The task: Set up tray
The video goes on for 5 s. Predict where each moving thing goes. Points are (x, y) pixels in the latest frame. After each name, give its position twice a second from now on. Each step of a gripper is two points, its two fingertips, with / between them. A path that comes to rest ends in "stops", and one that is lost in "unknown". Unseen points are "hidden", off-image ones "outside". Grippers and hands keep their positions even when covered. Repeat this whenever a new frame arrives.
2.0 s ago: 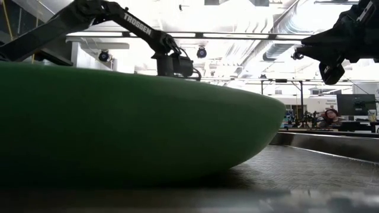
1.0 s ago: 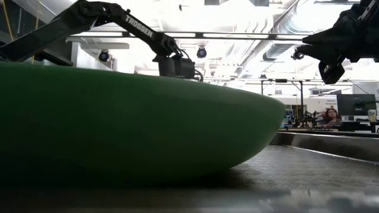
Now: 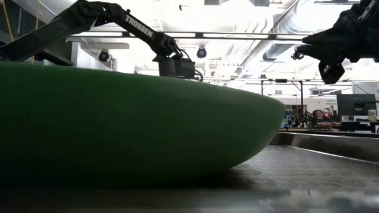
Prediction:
white bowl: hidden hidden hidden hidden hidden hidden hidden hidden hidden (197, 89) (192, 71)
robot's left gripper: (166, 120)/(178, 118) (166, 120)/(177, 118) (163, 120)/(174, 119) (169, 119)/(173, 119) (173, 119)/(174, 119) (173, 119)/(174, 119) (176, 118)/(176, 118) (177, 111)/(177, 111) (175, 94)/(176, 94) (176, 90)/(176, 90) (175, 74)/(175, 74)

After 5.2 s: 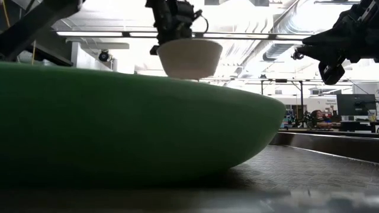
white bowl: (189, 59) (193, 25) (193, 13) (192, 7) (192, 3) (188, 1) (180, 1) (159, 4) (154, 6) (150, 6) (140, 8)
robot's left gripper: (174, 63)/(174, 63) (179, 41)/(179, 40) (182, 28)/(182, 27) (182, 26)/(182, 26) (182, 15)/(182, 15) (179, 1)/(179, 1) outside (154, 19)/(154, 19) (157, 21)/(157, 21) (158, 21)/(158, 21) (158, 24)/(158, 24)

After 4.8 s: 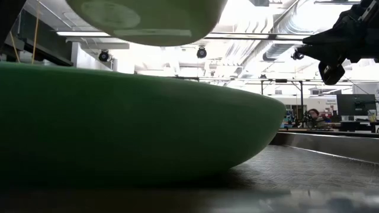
white bowl: (144, 6) (134, 11) (125, 14) (120, 28) (114, 48) (106, 59) (105, 62) (108, 61) (107, 66) (100, 74) (98, 77)
robot's left gripper: (157, 21)/(157, 21) (159, 33)/(159, 32) (154, 35)/(154, 34) (165, 41)/(165, 41) (162, 69)/(162, 69) (154, 80)/(154, 80) (156, 80)/(155, 80) (160, 80)/(160, 80) (150, 92)/(150, 92) (151, 93)/(150, 93) (151, 95)/(149, 93)

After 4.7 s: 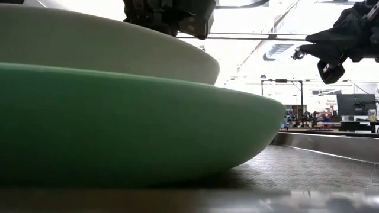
robot's left gripper: (150, 94)/(149, 94) (151, 95)/(150, 94) (151, 95)/(149, 93) (147, 96)/(145, 94) (149, 96)/(147, 94) (148, 95)/(146, 93) (150, 97)/(144, 92) (151, 97)/(145, 93) (165, 51)/(162, 44) (163, 8)/(161, 1) (143, 4)/outside

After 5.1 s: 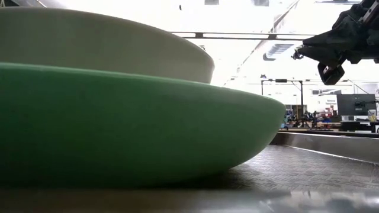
robot's left gripper: (141, 3)/outside outside outside outside outside (97, 6)/(94, 2) (97, 16)/(94, 13) (95, 26)/(91, 23) (90, 36)/(86, 33) (86, 41)/(82, 38) (83, 42)/(79, 39)
robot's right gripper: (303, 44)/(300, 50) (303, 44)/(300, 49) (303, 45)/(300, 51) (302, 46)/(300, 52) (298, 43)/(296, 49) (295, 41)/(294, 48) (281, 43)/(282, 48) (249, 57)/(250, 61) (231, 68)/(234, 73) (224, 63)/(226, 67) (227, 69)/(230, 73)

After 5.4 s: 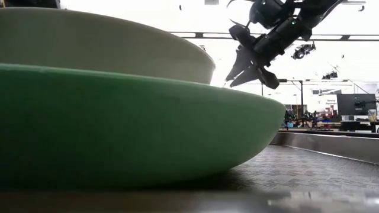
robot's left gripper: (85, 41)/(82, 39) (83, 28)/(79, 25) (83, 30)/(78, 26) (81, 38)/(75, 35) (80, 40)/(74, 37) (80, 41)/(74, 37) (80, 41)/(75, 37) (80, 43)/(74, 40) stops
robot's right gripper: (225, 80)/(228, 84) (211, 75)/(214, 78) (206, 85)/(210, 87) (208, 86)/(212, 89) (217, 92)/(221, 94) (216, 109)/(220, 111) (212, 120)/(216, 122) (214, 128)/(218, 129) (213, 135)/(218, 137) (214, 139)/(219, 140) (218, 148)/(221, 149)

